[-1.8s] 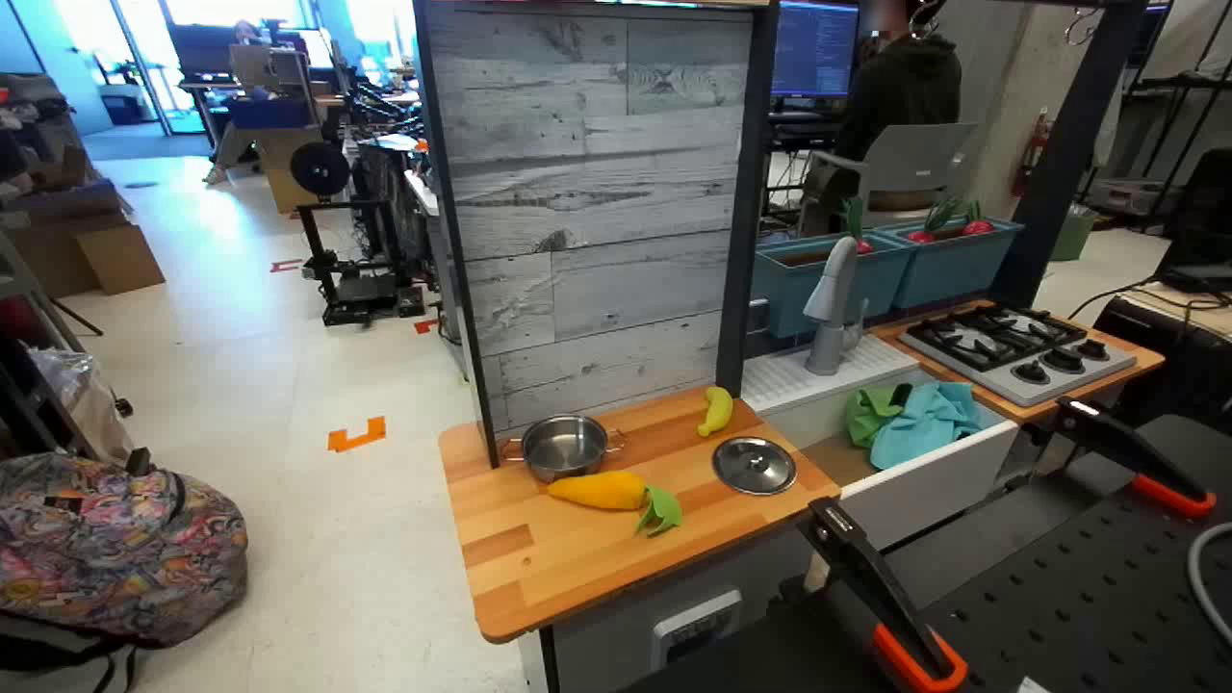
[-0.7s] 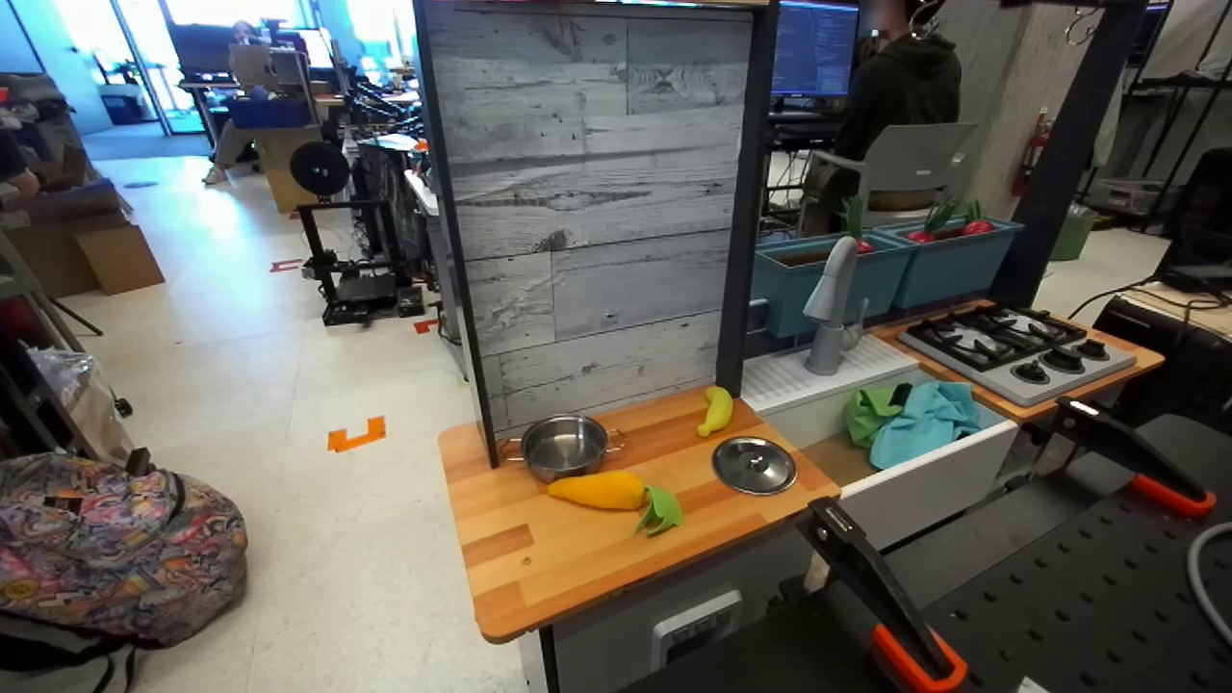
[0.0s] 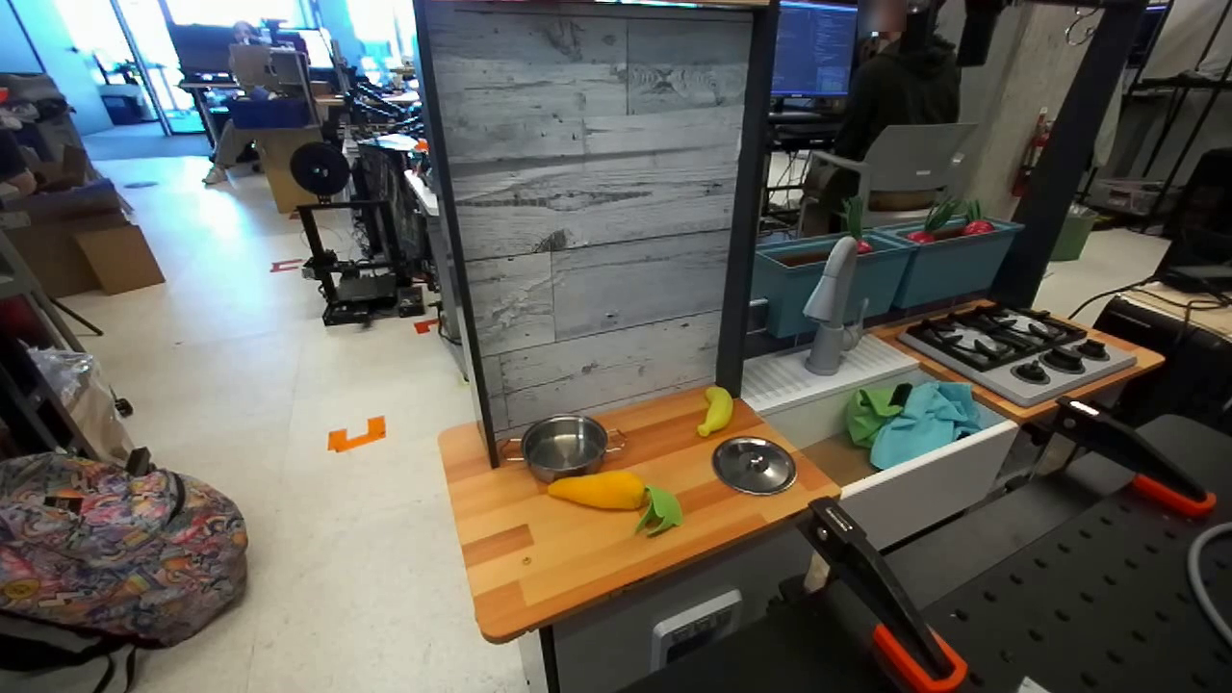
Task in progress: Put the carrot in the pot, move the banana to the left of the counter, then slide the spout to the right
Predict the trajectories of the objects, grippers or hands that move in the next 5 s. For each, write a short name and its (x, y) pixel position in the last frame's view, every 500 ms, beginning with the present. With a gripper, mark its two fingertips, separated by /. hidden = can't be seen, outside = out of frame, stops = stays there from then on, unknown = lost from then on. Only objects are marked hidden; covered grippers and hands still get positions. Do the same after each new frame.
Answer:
orange toy carrot with green leaves: (614, 497) (614, 497) (614, 497) (614, 497) (614, 497) (614, 497) (614, 495) (614, 491) (614, 486) (615, 472) (603, 423)
gripper: (971, 65)/(920, 54) (916, 149)/(866, 150) (847, 280)/(800, 297) (797, 359)/(757, 391) (720, 401)/(683, 442) (676, 439)/(643, 486) (656, 458)/(631, 500) (642, 473)/(634, 486) (642, 479)/(640, 483) (656, 477)/(654, 482) (627, 405)/(624, 410)

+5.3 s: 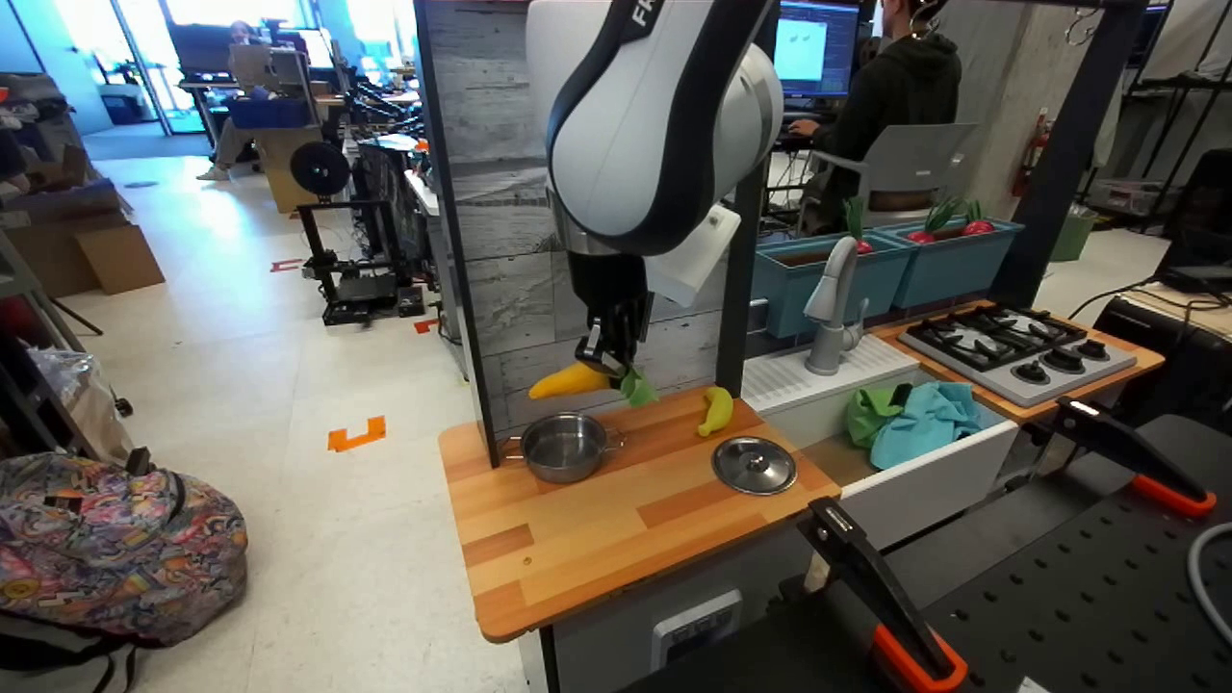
orange toy carrot with green leaves: (591, 381) (593, 396) (586, 418) (584, 433) (585, 439) stops
gripper: (625, 381)/(622, 386) (627, 393)/(625, 398) (620, 415)/(618, 420) (618, 424)/(612, 435) (622, 408)/(601, 448) (623, 388)/(594, 440) (663, 370)/(631, 423) (726, 363)/(677, 399) (795, 368)/(731, 392) (779, 388)/(714, 410) (748, 394)/(686, 413)

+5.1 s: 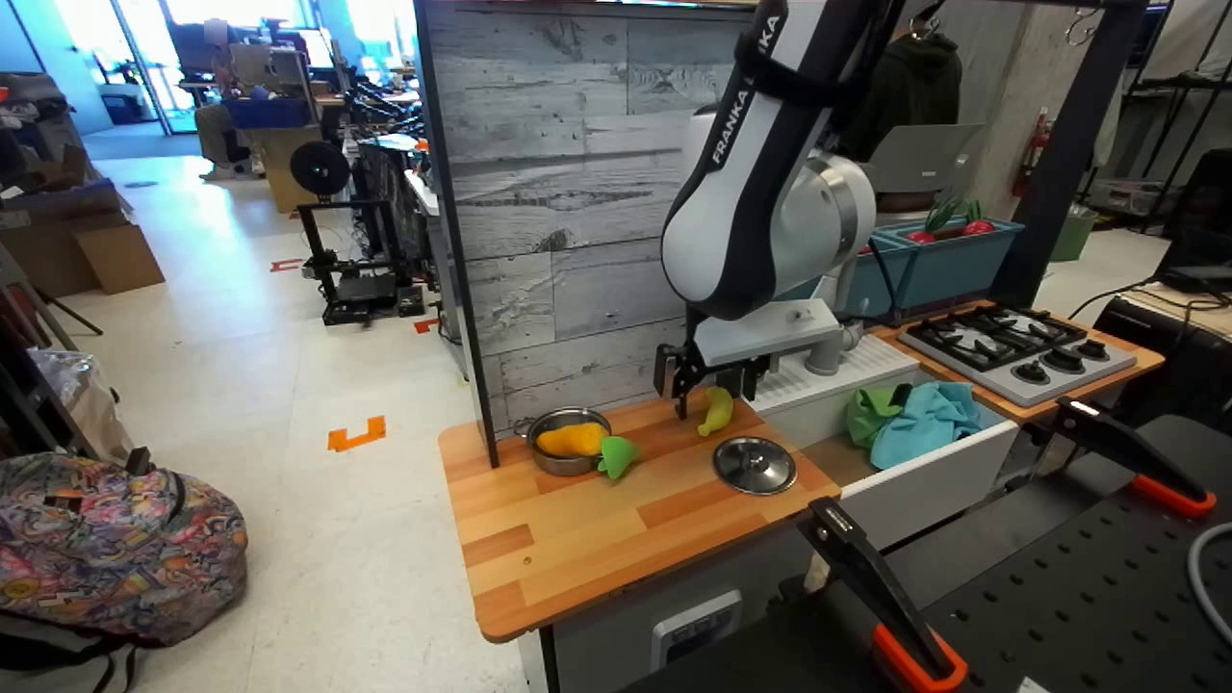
yellow toy banana: (716, 410) (709, 410) (700, 415) (698, 419) (692, 415) (659, 443) (629, 476) (636, 482) (644, 487) stops
gripper: (746, 397)/(684, 415) (729, 415)/(694, 425) (718, 419)/(701, 425) (719, 422)/(702, 431) (721, 411)/(707, 426) (679, 431)/(668, 449) (651, 472)/(644, 492) (661, 483)/(656, 501) (665, 479)/(661, 497) (668, 459)/(656, 503) (681, 433)/(662, 490)

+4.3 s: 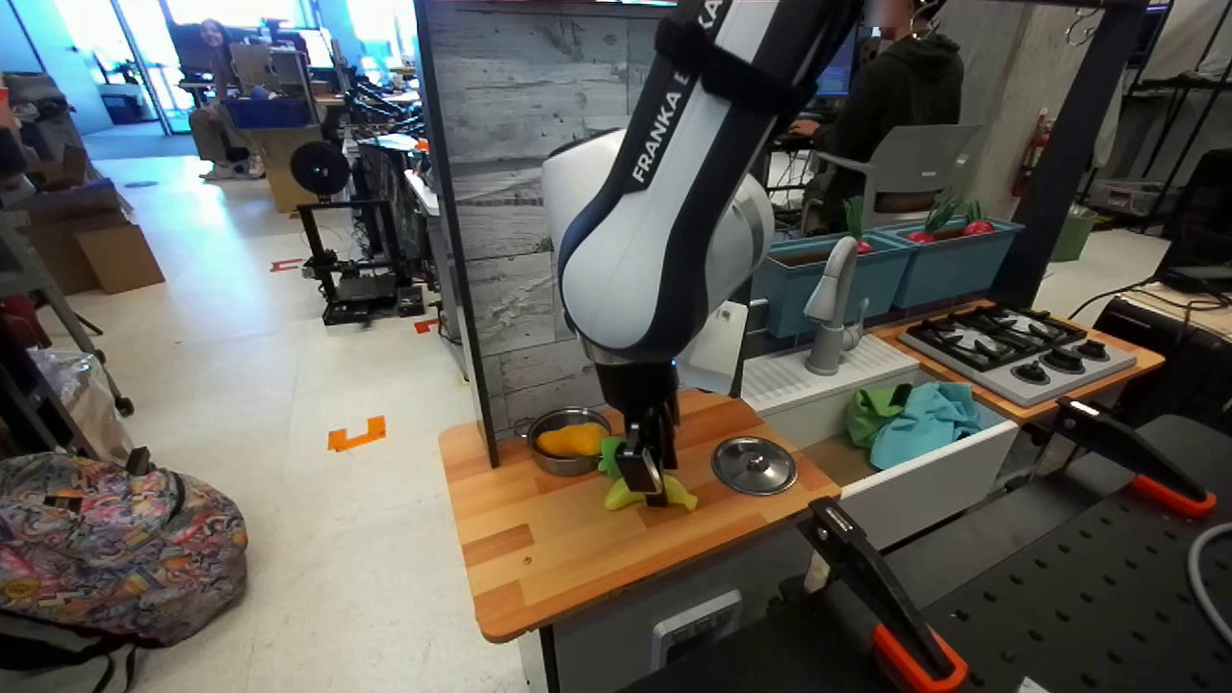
gripper: (669, 467)/(660, 501) (673, 442)/(656, 499) (709, 404)/(684, 461) (810, 363)/(768, 404) (885, 346)/(825, 361) (914, 316)/(847, 318) (916, 286)/(848, 280) (902, 280)/(836, 272) (862, 283)/(798, 273) (854, 296)/(799, 285) (834, 304)/(812, 300)

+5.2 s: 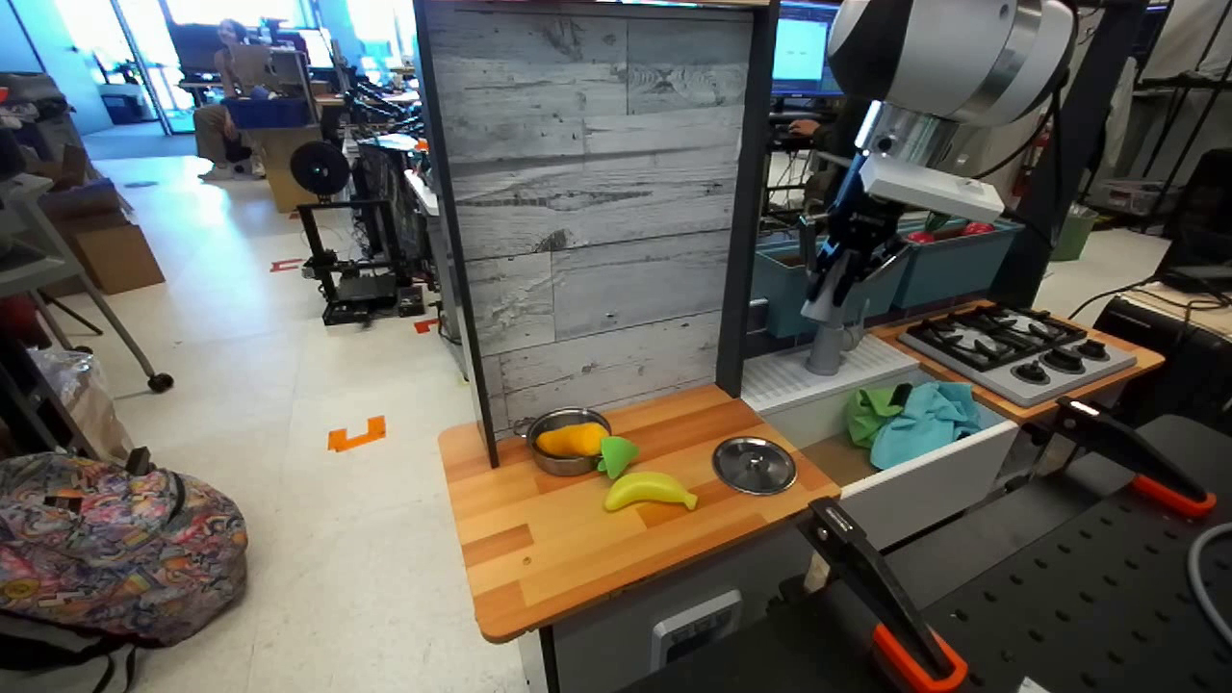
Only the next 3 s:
grey faucet spout: (832, 285) (841, 286) (851, 286) stops
gripper: (835, 305)/(812, 300) (842, 307)/(820, 304) (856, 309)/(835, 307) (900, 318)/(878, 316) (975, 373)/(950, 371) (980, 370)/(924, 368) (976, 352)/(918, 357)

